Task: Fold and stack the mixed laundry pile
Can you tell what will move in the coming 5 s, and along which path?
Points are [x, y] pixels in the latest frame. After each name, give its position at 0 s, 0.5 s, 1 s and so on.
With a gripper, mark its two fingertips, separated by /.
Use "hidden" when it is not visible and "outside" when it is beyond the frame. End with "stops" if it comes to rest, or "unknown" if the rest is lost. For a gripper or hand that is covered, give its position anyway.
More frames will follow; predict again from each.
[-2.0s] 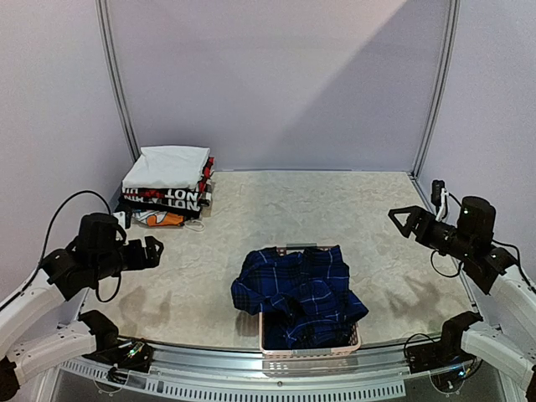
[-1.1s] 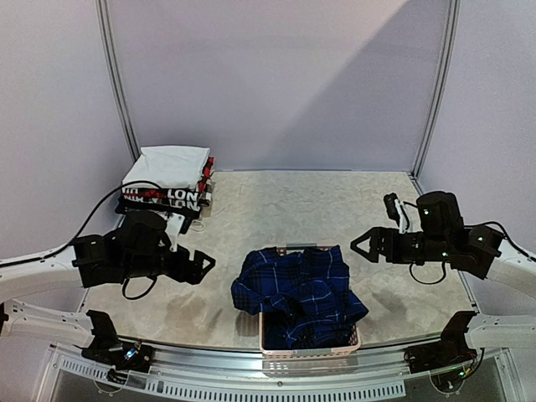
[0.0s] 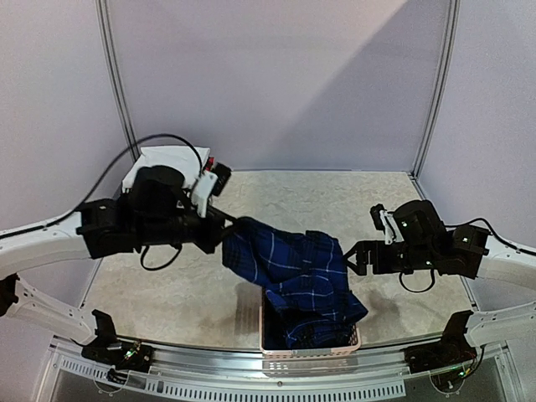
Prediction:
blue plaid shirt: [296, 277] [228, 257] [204, 250] [201, 241] [203, 239] [204, 242] [205, 245] [205, 245] [206, 245] [209, 246] [211, 247]
pink plastic basket: [307, 304] [307, 304] [310, 302] [339, 270] [368, 234] [369, 234] [374, 234] [406, 234] [431, 233] [435, 232] [438, 232]
plain navy garment: [307, 310] [307, 308] [310, 305] [338, 270] [366, 232] [367, 232] [373, 232] [404, 232] [430, 231] [436, 232] [440, 232]
robot's left gripper: [242, 225]/[242, 225] [143, 114]/[143, 114] [107, 101]/[107, 101] [109, 109]/[109, 109] [118, 112]/[118, 112] [132, 114]/[132, 114] [147, 119]/[147, 119] [147, 119]/[147, 119] [145, 118]/[145, 118] [160, 119]/[160, 119] [169, 121]/[169, 121]
robot's right gripper: [343, 259]/[372, 258] [338, 267]/[369, 265] [338, 276]/[350, 274] [368, 244]/[370, 244] [391, 203]/[401, 201] [338, 181]/[357, 179] [294, 221]/[312, 220] [348, 230]/[366, 230] [381, 233]/[399, 232] [360, 233]/[378, 229] [257, 211]/[277, 196]

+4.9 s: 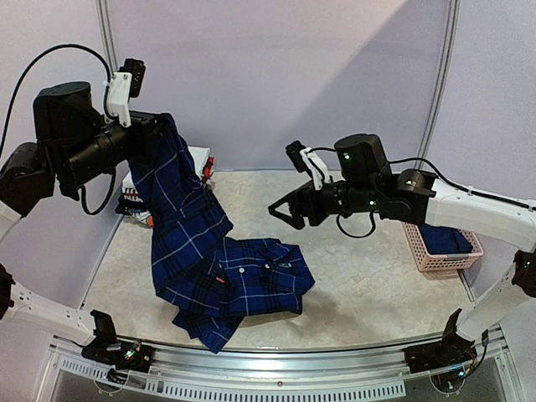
blue plaid shirt: [211, 247] [213, 249] [212, 245] [214, 193] [232, 154] [260, 191] [294, 260] [303, 282] stops
robot's left gripper: [167, 120]/[167, 120] [173, 122]/[173, 122] [176, 120]/[176, 120] [134, 54]/[134, 54] [140, 1]/[140, 1] [191, 42]/[191, 42] [330, 173]/[330, 173] [352, 223]/[367, 232] [255, 197]/[286, 210] [197, 256]/[228, 270] [183, 274]/[214, 287]
robot's right gripper: [269, 211]/[289, 199] [215, 201]/[230, 180] [206, 216]/[209, 211] [244, 148]/[244, 147] [342, 26]/[343, 25] [360, 108]/[361, 107] [427, 187]/[454, 189] [389, 201]/[414, 199] [313, 235]/[336, 225] [299, 242]/[326, 236] [293, 254]/[316, 250]

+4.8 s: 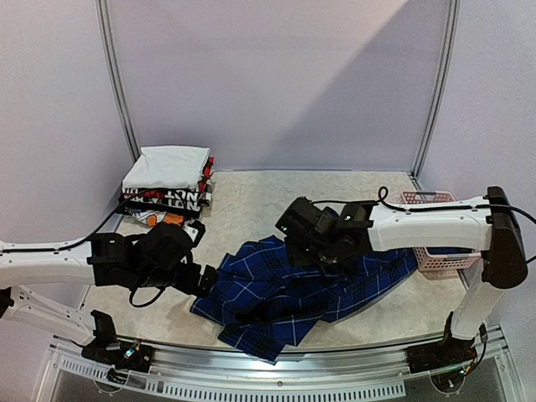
blue plaid shirt: [302, 282] [302, 282] [302, 282] [304, 282] [308, 280] [309, 280] [309, 279] [300, 266] [270, 241] [243, 202] [258, 201]
robot's left gripper: [187, 266]/[218, 279] [183, 280]/[212, 293] [186, 285]/[213, 297] [194, 298]/[221, 313] [204, 308]/[227, 324] [209, 310]/[229, 321] [211, 303]/[211, 303] [182, 236]/[182, 236] [126, 139]/[126, 139] [111, 46]/[111, 46] [86, 19]/[86, 19]
robot's right gripper: [291, 250]/[317, 245] [299, 254]/[317, 252] [316, 249]/[317, 249] [340, 210]/[341, 210] [384, 205]/[385, 205] [386, 209]/[387, 209] [381, 209]/[381, 209] [373, 185]/[373, 185] [384, 154]/[384, 154] [375, 93]/[376, 93] [405, 105]/[405, 105]

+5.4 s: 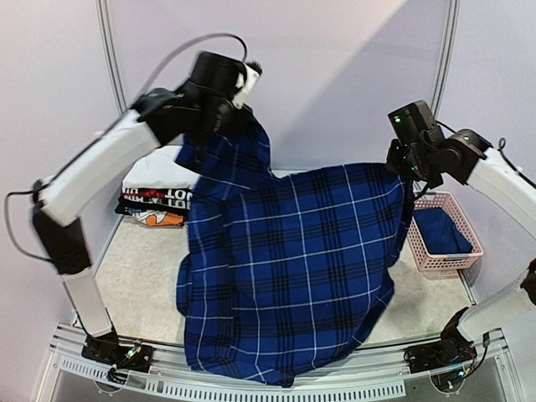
blue plaid shirt: [288, 257] [302, 260] [295, 255] [298, 264] [298, 265] [298, 265] [298, 265] [292, 256] [285, 245] [281, 241] [281, 241]
robot's left gripper: [232, 109]/[232, 109] [239, 136]/[239, 136] [235, 112]/[235, 112] [235, 164]/[257, 181] [226, 158]/[248, 169] [241, 217]/[257, 223] [236, 217]/[251, 220] [233, 213]/[243, 215] [228, 201]/[236, 202] [226, 198]/[243, 201] [217, 188]/[243, 195]
robot's right gripper: [402, 160]/[402, 160] [397, 168]/[398, 168] [397, 155]/[398, 155] [365, 160]/[385, 169] [360, 154]/[384, 163] [351, 211]/[375, 215] [362, 208]/[386, 214] [361, 209]/[384, 214] [356, 208]/[379, 213] [359, 212]/[383, 217] [379, 252]/[399, 258]

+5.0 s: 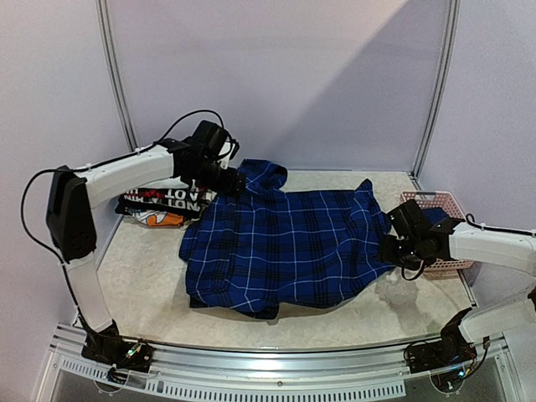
robot's left gripper: [219, 184]/[245, 191] [185, 242]/[212, 251] [176, 275]/[201, 282] [166, 274]/[191, 279] [165, 276]/[190, 281] [165, 276]/[190, 281] [166, 282]/[190, 287] [182, 297]/[201, 302] [185, 305]/[200, 310] [181, 312]/[194, 317] [194, 308]/[199, 309]
robot's right gripper: [379, 252]/[399, 258] [376, 260]/[388, 263] [382, 265]/[383, 265] [379, 260]/[396, 263] [380, 272]/[387, 273] [397, 257]/[397, 257] [396, 276]/[416, 283] [375, 272]/[395, 278] [357, 264]/[377, 269] [341, 265]/[362, 268] [338, 266]/[358, 268]

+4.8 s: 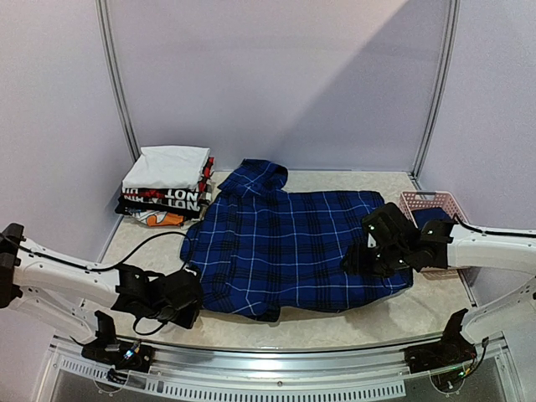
blue plaid shirt: [289, 245] [291, 247] [293, 249] [294, 251] [293, 252] [291, 248] [292, 250] [293, 253] [289, 259] [286, 265] [283, 263]
robot's left gripper: [187, 310]/[198, 314] [200, 305]/[200, 305] [197, 293]/[197, 293] [199, 276]/[199, 276] [208, 249]/[208, 249] [196, 211]/[196, 211] [190, 250]/[190, 250] [245, 233]/[245, 233] [257, 237]/[257, 237] [227, 232]/[227, 232] [198, 217]/[198, 217]
robot's right gripper: [340, 265]/[361, 267] [332, 266]/[353, 267] [308, 254]/[329, 255] [276, 251]/[296, 250] [285, 252]/[303, 252] [291, 242]/[310, 241] [249, 259]/[257, 257] [240, 315]/[244, 312] [237, 322]/[242, 317] [288, 257]/[316, 251] [355, 270]/[384, 276]

